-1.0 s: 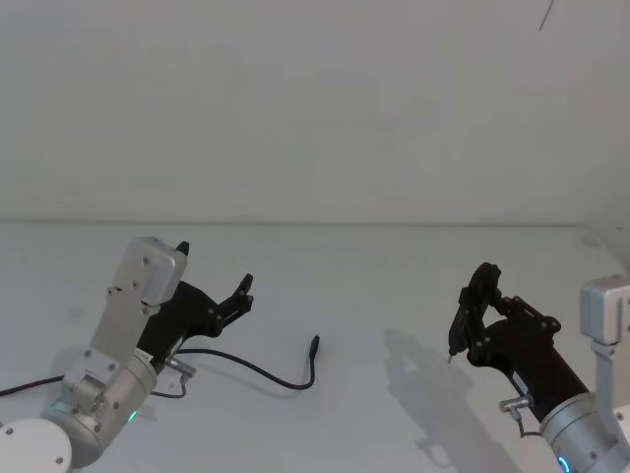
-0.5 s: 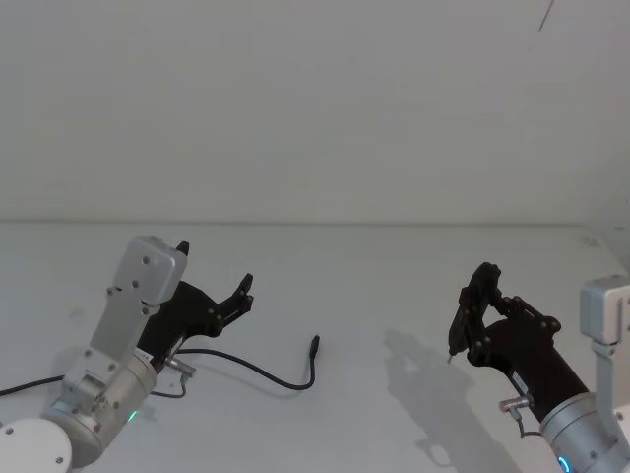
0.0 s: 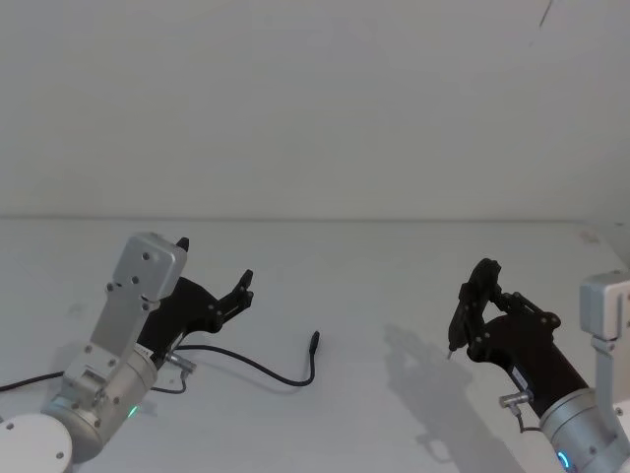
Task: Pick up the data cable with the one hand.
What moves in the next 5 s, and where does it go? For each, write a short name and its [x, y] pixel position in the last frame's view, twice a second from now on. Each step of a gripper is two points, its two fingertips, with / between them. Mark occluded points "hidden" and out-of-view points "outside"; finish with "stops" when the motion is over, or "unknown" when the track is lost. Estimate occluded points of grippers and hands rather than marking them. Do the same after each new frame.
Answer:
robot's left gripper: [189, 241]/[251, 275] [189, 241]/[251, 275] [217, 253]/[273, 295] [259, 286]/[303, 342] [292, 341]/[323, 405] [292, 344]/[324, 404] [285, 332]/[321, 388] [283, 330]/[319, 384] [285, 333]/[319, 391] [290, 339]/[319, 398] [298, 352]/[314, 388]

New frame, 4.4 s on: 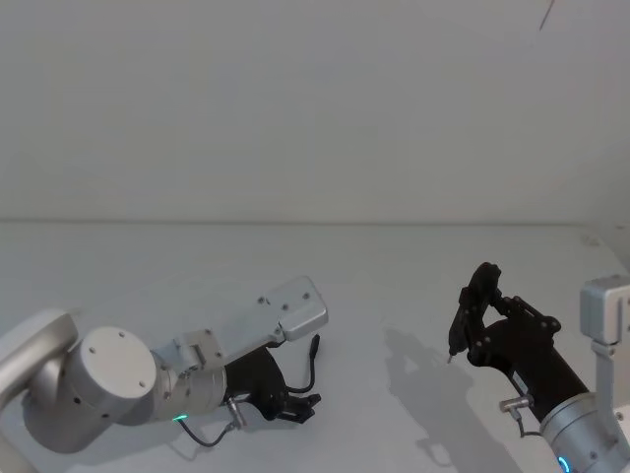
black data cable: [177, 361] [177, 361] [177, 361] [184, 358] [203, 345] [222, 336] [231, 334] stops
black voltage tester pen: [471, 307] [471, 307] [471, 307] [485, 296] [521, 263] [541, 237] [533, 220] [511, 222] [494, 227] stops
robot's left gripper: [289, 338]/[319, 398] [297, 349]/[316, 390] [301, 363]/[308, 378] [310, 363]/[312, 369] [333, 343]/[335, 349] [354, 335]/[355, 341] [360, 334]/[362, 341] stops
robot's right gripper: [467, 288]/[486, 283] [467, 288]/[486, 283] [467, 288]/[486, 283] [475, 282]/[494, 277] [524, 243]/[545, 237] [545, 219]/[565, 216] [537, 200]/[556, 197] [515, 197]/[533, 195] [498, 202]/[515, 200] stops

